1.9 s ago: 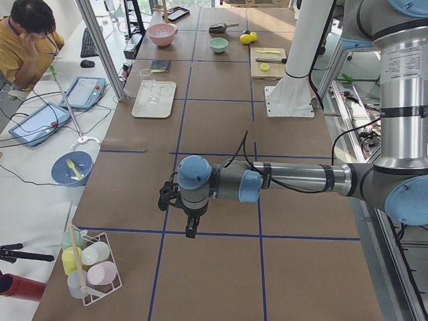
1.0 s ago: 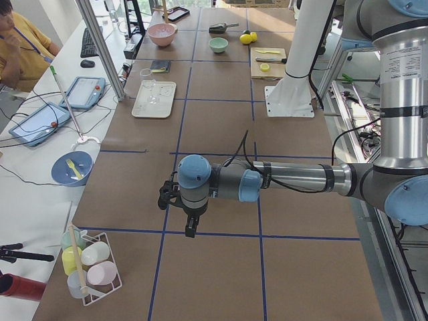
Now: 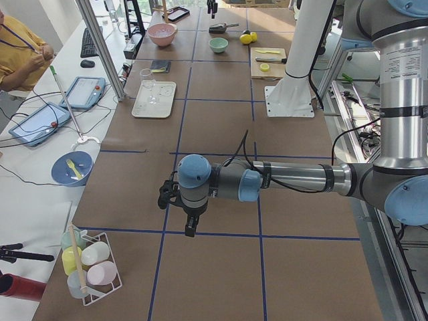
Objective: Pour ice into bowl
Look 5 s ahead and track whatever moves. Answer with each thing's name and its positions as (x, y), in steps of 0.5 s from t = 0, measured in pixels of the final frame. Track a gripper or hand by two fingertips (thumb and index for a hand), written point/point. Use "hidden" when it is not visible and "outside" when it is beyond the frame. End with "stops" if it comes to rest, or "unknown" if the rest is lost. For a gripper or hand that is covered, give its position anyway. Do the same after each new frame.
green bowl: (218, 45) (218, 45) (218, 45) (218, 45) (217, 47) (214, 66) (211, 85) (208, 103) (209, 109) (211, 115) (211, 118)
hand on the left: (39, 55)/(45, 56) (33, 48)/(39, 49) (27, 42)/(33, 42) (27, 42)/(34, 43) (28, 45)/(36, 46) (28, 44)/(36, 45) (28, 43)/(36, 45) (28, 42)/(36, 44) (29, 43)/(37, 46) stops
hand on the right: (42, 49)/(44, 57) (37, 44)/(36, 49) (32, 39)/(28, 41) (33, 38)/(29, 42) (34, 39)/(32, 44) (34, 39)/(33, 46) stops
robot's left gripper: (192, 232)/(199, 208) (192, 232)/(199, 208) (193, 232)/(199, 209) (194, 233)/(200, 209) (194, 233)/(200, 209) (193, 232)/(200, 208) (193, 232)/(200, 208) (193, 232)/(200, 208) (193, 232)/(200, 208) (192, 230)/(199, 206) (182, 221)/(192, 198)
robot's right gripper: (212, 20)/(208, 15) (217, 34)/(214, 30) (218, 43)/(214, 39) (215, 45)/(214, 43) (213, 44)/(213, 44) (209, 58)/(209, 58) (209, 82)/(209, 82) (208, 107)/(208, 107) (209, 112)/(209, 110) (197, 102)/(199, 95) (183, 69)/(183, 64)

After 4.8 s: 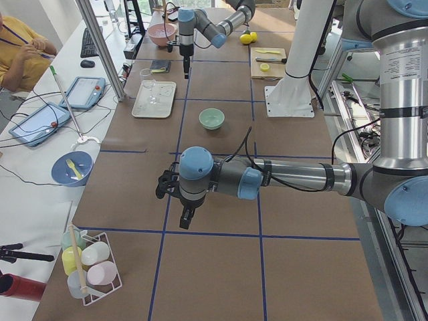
robot's left gripper: (188, 225)/(195, 202) (169, 212)/(183, 192) (156, 182)/(172, 164) (163, 168)/(174, 151) (190, 172)/(197, 155) (208, 182)/(211, 165) (213, 191)/(214, 174) (209, 189)/(211, 173) (206, 191)/(209, 175) (199, 192)/(202, 176) (196, 192)/(199, 177)
robot's right gripper: (187, 82)/(188, 76) (179, 47)/(177, 41) (182, 21)/(178, 15) (195, 11)/(191, 5) (199, 10)/(194, 4) (200, 9)/(196, 4) stops

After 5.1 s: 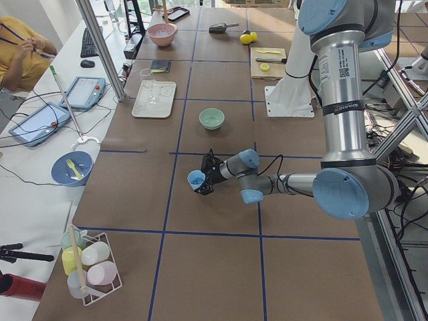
light blue cup: (197, 180) (194, 171) (192, 161) (186, 144) (181, 129) (186, 122) (190, 117) (195, 114) (197, 112) stops
hand on the left: (25, 41)/(33, 43) (25, 41)/(32, 43) (25, 41)/(32, 43) (24, 41)/(32, 43) (24, 41)/(31, 43) (24, 41)/(31, 43) (24, 41)/(31, 43) (23, 40)/(30, 41) (14, 28)/(20, 28) (5, 15)/(9, 15) (1, 10)/(4, 8)
hand on the right: (33, 39)/(32, 46) (33, 39)/(32, 46) (33, 39)/(32, 46) (33, 39)/(32, 46) (33, 39)/(31, 45) (33, 39)/(31, 45) (33, 39)/(31, 45) (33, 40)/(32, 46) (36, 44)/(34, 49) (39, 48)/(37, 52) (41, 50)/(40, 55)
robot's left gripper: (196, 191)/(199, 176) (195, 186)/(197, 175) (188, 170)/(194, 161) (181, 144)/(189, 138) (172, 133)/(181, 131) (177, 122)/(184, 123) (187, 118)/(194, 122) (190, 112)/(195, 119) (194, 106)/(198, 116) stops
robot's right gripper: (201, 7)/(197, 2) (201, 7)/(197, 1) (201, 7)/(197, 1) (201, 7)/(197, 1) (204, 5)/outside (210, 5)/outside (212, 4)/outside stops

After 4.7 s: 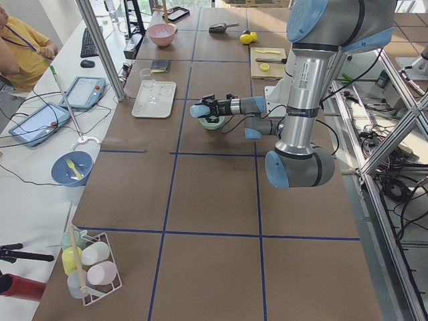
light blue cup: (199, 110) (199, 110) (199, 109) (199, 109) (199, 108) (200, 105) (202, 96) (204, 88) (204, 89) (202, 110) (198, 138)
hand on the left: (1, 11)/(5, 9) (1, 9)/(4, 8) (1, 8)/(4, 6) (5, 12)/(8, 11) (23, 35)/(29, 35) (37, 51)/(45, 53) (41, 52)/(50, 54) (45, 53)/(55, 55) (45, 52)/(55, 56) (40, 49)/(49, 52) (33, 46)/(42, 48)
hand on the right: (40, 49)/(38, 54) (42, 51)/(41, 55) (44, 52)/(44, 57) (45, 53)/(46, 58) (44, 51)/(44, 57) (45, 49)/(44, 56) (49, 45)/(47, 51) (53, 41)/(50, 47) (53, 46)/(55, 53) (49, 45)/(50, 52) (42, 42)/(41, 47)
robot's left gripper: (195, 105)/(198, 117) (195, 104)/(198, 116) (195, 104)/(198, 116) (195, 104)/(198, 116) (195, 104)/(198, 116) (196, 97)/(198, 108) (196, 98)/(200, 101) (198, 94)/(204, 88) (198, 100)/(203, 92) (191, 126)/(196, 117) (190, 162)/(193, 151)

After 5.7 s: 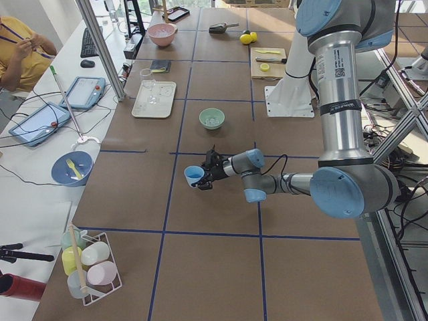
hand on the left: (25, 41)/(32, 42) (24, 42)/(31, 44) (23, 43)/(31, 46) (23, 44)/(31, 47) (23, 44)/(31, 47) (24, 43)/(31, 47) (24, 43)/(31, 46) (17, 36)/(24, 39) (5, 21)/(11, 23) (9, 16)/(16, 16) (9, 16)/(16, 16)
robot's left gripper: (192, 188)/(194, 177) (194, 190)/(196, 178) (195, 192)/(198, 177) (191, 190)/(194, 174) (176, 178)/(182, 162) (151, 182)/(164, 169) (144, 205)/(159, 190) (165, 231)/(173, 209) (185, 240)/(188, 215) (181, 234)/(185, 210) (180, 235)/(185, 211)
robot's right gripper: (214, 2)/outside (214, 2)/outside (214, 2)/outside (213, 2)/outside (213, 2)/outside (213, 2)/outside (213, 1)/outside (213, 2)/outside (212, 1)/outside (208, 8)/(205, 3) (204, 27)/(201, 23)

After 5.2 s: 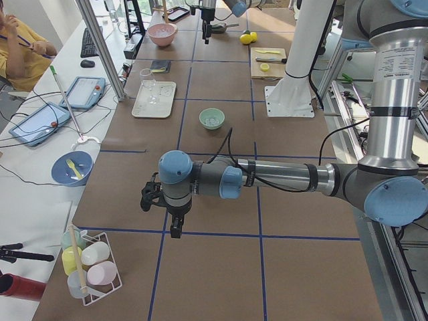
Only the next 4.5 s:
green bowl: (211, 118) (211, 118) (211, 118) (211, 118) (211, 118) (208, 114) (205, 108) (204, 90) (203, 64) (203, 50)
hand on the left: (9, 16)/(16, 17) (21, 23)/(28, 24) (33, 30)/(40, 32) (45, 37)/(52, 40) (50, 42)/(57, 47) stops
hand on the right: (35, 43)/(30, 48) (40, 45)/(38, 51) (46, 47)/(46, 53) (51, 48)/(53, 55) stops
robot's right gripper: (205, 42)/(203, 38) (202, 73)/(202, 67) (204, 99)/(204, 90) (207, 110)/(207, 101) (209, 113)/(209, 107) (211, 112)/(211, 112) (209, 108)/(209, 108) (197, 86)/(197, 86) (196, 59)/(196, 59) (206, 40)/(206, 40)

